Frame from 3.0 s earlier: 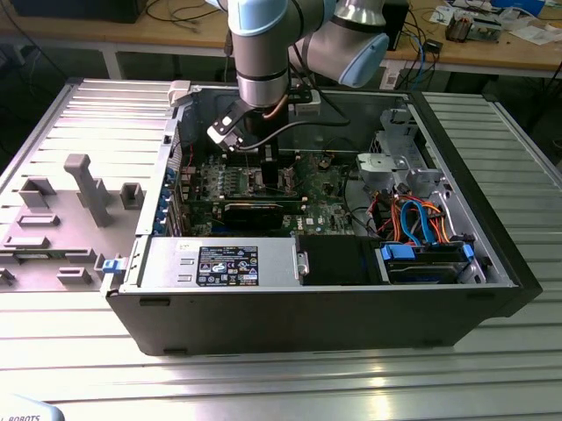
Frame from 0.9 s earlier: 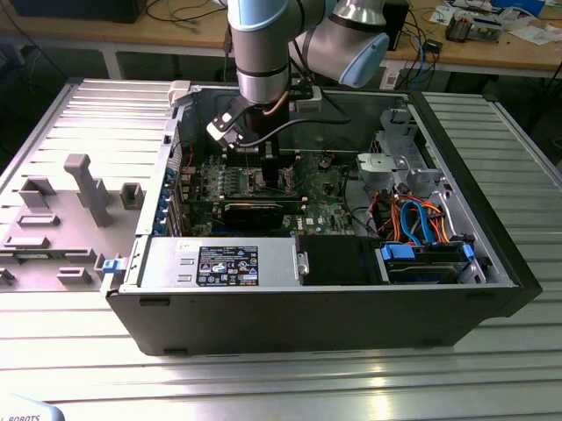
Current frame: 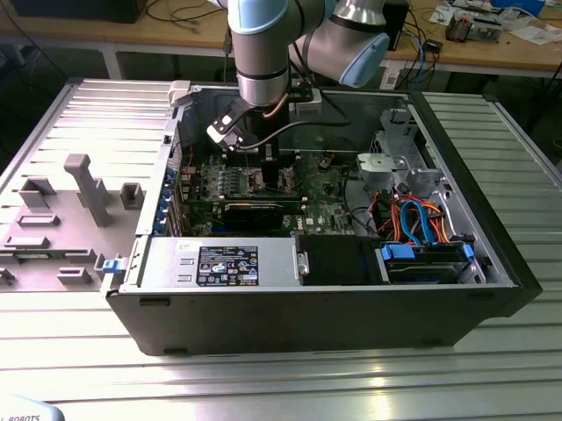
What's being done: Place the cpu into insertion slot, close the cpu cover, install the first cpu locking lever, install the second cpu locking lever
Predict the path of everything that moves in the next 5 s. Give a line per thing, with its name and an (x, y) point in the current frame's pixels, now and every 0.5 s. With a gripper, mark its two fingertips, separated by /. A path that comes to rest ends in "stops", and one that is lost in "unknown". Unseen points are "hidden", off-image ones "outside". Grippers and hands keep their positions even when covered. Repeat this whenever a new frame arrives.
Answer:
gripper: (272, 189)/(270, 169) (272, 187)/(271, 167) (272, 183)/(271, 162) (272, 179)/(271, 169) (272, 174)/(272, 173) stops

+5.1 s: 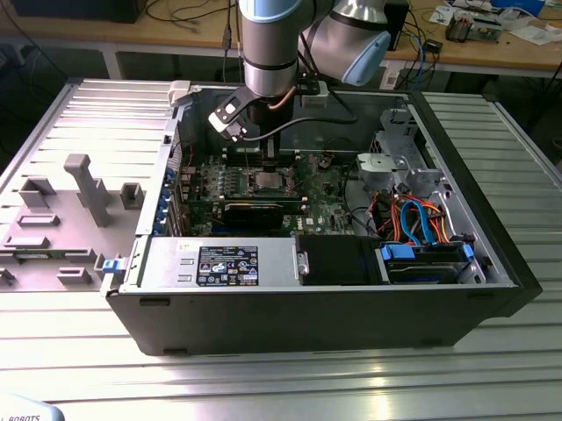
gripper: (269, 171)/(269, 171) (269, 170)/(269, 170) (269, 165)/(269, 165) (269, 165)/(269, 165) (269, 165)/(269, 165) (269, 165)/(269, 164) (269, 163)/(269, 163) (269, 160)/(269, 160) (269, 156)/(269, 156) stops

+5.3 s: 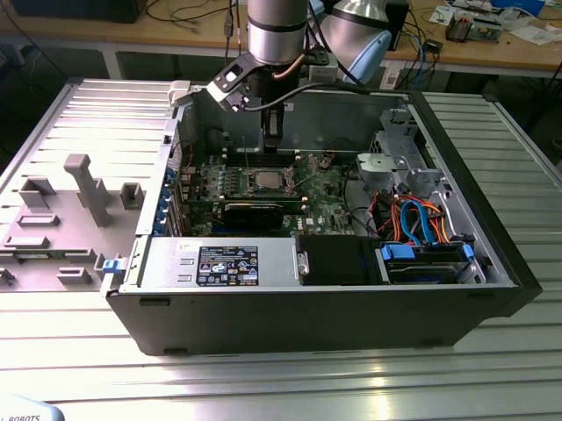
gripper: (270, 154)/(270, 154) (270, 154)/(270, 154) (271, 154)/(271, 154) (273, 154)/(273, 154) (277, 155)/(277, 154) (280, 155)/(280, 154) (283, 155)/(283, 154) (285, 155)/(284, 154) (286, 155)/(286, 154) stops

